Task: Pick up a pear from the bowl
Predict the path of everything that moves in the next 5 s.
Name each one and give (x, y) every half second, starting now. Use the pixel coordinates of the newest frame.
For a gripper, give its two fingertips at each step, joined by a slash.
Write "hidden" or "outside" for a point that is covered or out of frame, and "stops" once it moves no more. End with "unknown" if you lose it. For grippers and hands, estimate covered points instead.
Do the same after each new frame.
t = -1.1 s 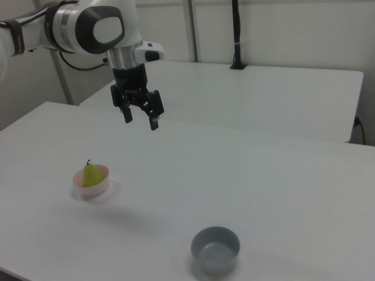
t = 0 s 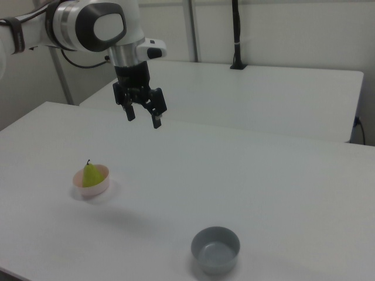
green pear: (93, 177) (93, 177) (93, 177) (93, 177) (93, 177) (93, 177) (92, 173) (91, 151) (89, 129) (106, 132) (129, 144)
gripper: (157, 127)/(133, 120) (116, 115)/(90, 113) (89, 114)/(61, 113) (97, 137)/(70, 138) (101, 162)/(74, 164) (103, 178)/(80, 181) (103, 180)/(84, 183) (99, 156)/(80, 160) (93, 126)/(73, 128) (135, 126)/(115, 126) (152, 134)/(132, 133)

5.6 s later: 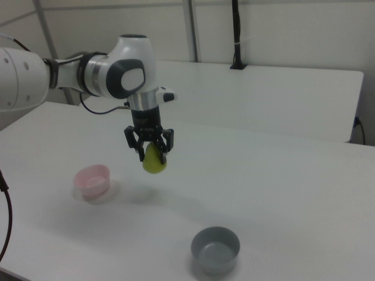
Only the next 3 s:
green pear: (154, 157) (156, 169) (157, 179) stops
gripper: (163, 163)/(145, 161) (167, 176)/(148, 174) (166, 183)/(148, 181) (168, 182)/(144, 180) (164, 150)/(138, 147) (149, 124)/(124, 119) (147, 122)/(125, 114)

